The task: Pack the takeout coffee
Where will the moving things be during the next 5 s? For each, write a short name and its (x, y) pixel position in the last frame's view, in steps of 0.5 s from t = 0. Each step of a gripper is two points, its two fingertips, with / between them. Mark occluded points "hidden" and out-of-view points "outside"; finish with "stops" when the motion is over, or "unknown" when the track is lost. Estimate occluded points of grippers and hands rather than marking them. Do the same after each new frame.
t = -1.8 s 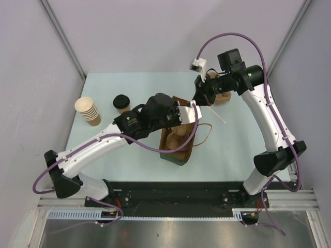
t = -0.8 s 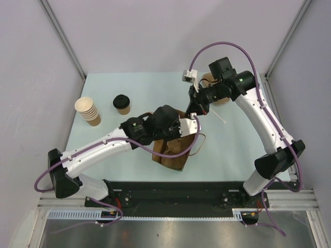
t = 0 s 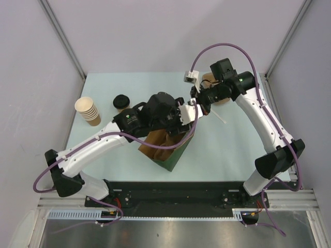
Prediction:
green paper bag: (170, 140) (168, 142) (166, 145) (164, 144) (164, 140) stops
robot's left gripper: (179, 111)/(184, 126) (170, 94)/(178, 114) (134, 95)/(147, 109) (131, 110)/(144, 120) (132, 110)/(145, 116) (117, 89)/(132, 92) (114, 93)/(129, 95) (112, 97)/(127, 99) (112, 99)/(126, 100) stops
robot's right gripper: (187, 116)/(187, 116) (191, 115)/(191, 115) (186, 119)/(186, 119) (177, 119)/(177, 119) (177, 107)/(177, 106) (175, 106)/(177, 95) (176, 107)/(180, 93) (177, 106)/(181, 92) (177, 104)/(182, 90) stops

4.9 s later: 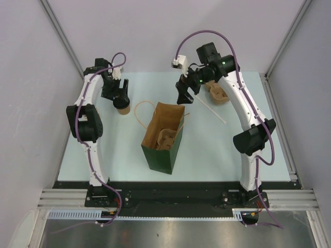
coffee cup with black lid: (122, 104) (122, 104) (122, 104) (123, 107) (126, 112) (127, 114) stops
robot's left gripper: (114, 100)/(127, 101) (114, 101)/(128, 101) (116, 102)/(129, 103) (115, 100)/(128, 101) (120, 109)/(132, 108) (121, 111)/(132, 111) stops

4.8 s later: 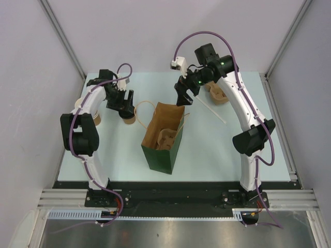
coffee cup with black lid: (128, 115) (128, 115) (128, 115) (127, 112) (125, 94) (137, 83) (162, 112) (163, 127) (161, 131) hidden hidden
robot's left gripper: (120, 110)/(133, 112) (120, 110)/(133, 112) (120, 111)/(133, 113) (121, 111)/(133, 113) (115, 89)/(128, 92) (118, 66)/(130, 76) (155, 108)/(159, 125) (158, 116)/(164, 132) (157, 122)/(164, 137) (156, 120)/(163, 134) (154, 124)/(161, 138)
robot's right gripper: (177, 105)/(182, 91) (177, 105)/(182, 91) (178, 104)/(183, 91) (178, 104)/(183, 90) (179, 101)/(184, 85) (179, 98)/(186, 83) (176, 104)/(181, 89) (174, 108)/(177, 100) (177, 105)/(177, 105) (182, 119)/(182, 119) (185, 104)/(190, 96)

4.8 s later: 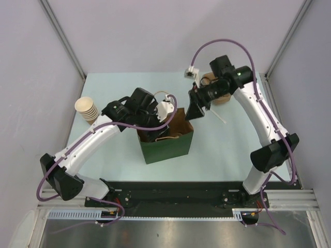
green paper bag: (165, 136) (165, 136) (163, 136) (161, 136) (160, 137) (160, 141) (159, 144) (158, 145) (158, 146) (158, 146) (160, 144)
robot's left gripper: (154, 124)/(161, 138) (154, 124)/(161, 138) (153, 127)/(160, 142) (151, 126)/(159, 141) (150, 129)/(156, 145) (155, 132)/(160, 148) (158, 132)/(162, 149) (162, 135)/(165, 151) stops
robot's right gripper: (185, 119)/(188, 112) (174, 109)/(177, 96) (168, 115)/(169, 111) (170, 111)/(170, 111) (167, 121)/(167, 121) (167, 122)/(167, 122) (166, 126)/(166, 126) stops

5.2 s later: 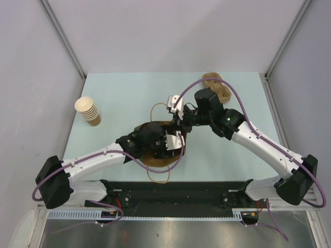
green paper bag: (161, 143) (161, 135) (160, 132) (159, 129) (157, 135) (154, 138) (157, 136) (158, 132) (158, 132) (160, 133) (165, 133)
robot's right gripper: (169, 125)/(169, 125) (169, 120)/(169, 120) (167, 117)/(167, 117) (166, 115)/(166, 115) (164, 119)/(164, 119) (163, 121)/(163, 121) (166, 120)/(166, 120) (168, 117)/(168, 117) (167, 112)/(167, 112) (169, 112)/(169, 112) (170, 113)/(170, 113)

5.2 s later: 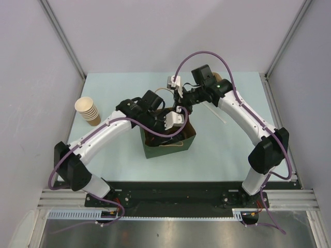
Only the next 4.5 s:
green paper bag: (167, 133) (166, 130) (165, 125) stops
white wrapped straw: (211, 110) (211, 110) (211, 110) (211, 110) (211, 110) (211, 110) (211, 110) (211, 110) (199, 87) (179, 55)
robot's left gripper: (164, 131)/(166, 148) (165, 113)/(169, 131) (153, 90)/(162, 105) (139, 83)/(150, 92) (124, 81)/(137, 87) (123, 88)/(136, 92) (121, 92)/(135, 97) (120, 91)/(134, 96) (114, 52)/(130, 59) (137, 40)/(145, 51)
robot's right gripper: (171, 113)/(171, 113) (172, 112)/(172, 112) (173, 108)/(173, 106) (173, 96)/(177, 83) (209, 94)/(217, 87) (216, 116)/(222, 112) (216, 117)/(220, 114) (217, 117)/(217, 117) (219, 80)/(219, 80) (189, 73)/(189, 73)

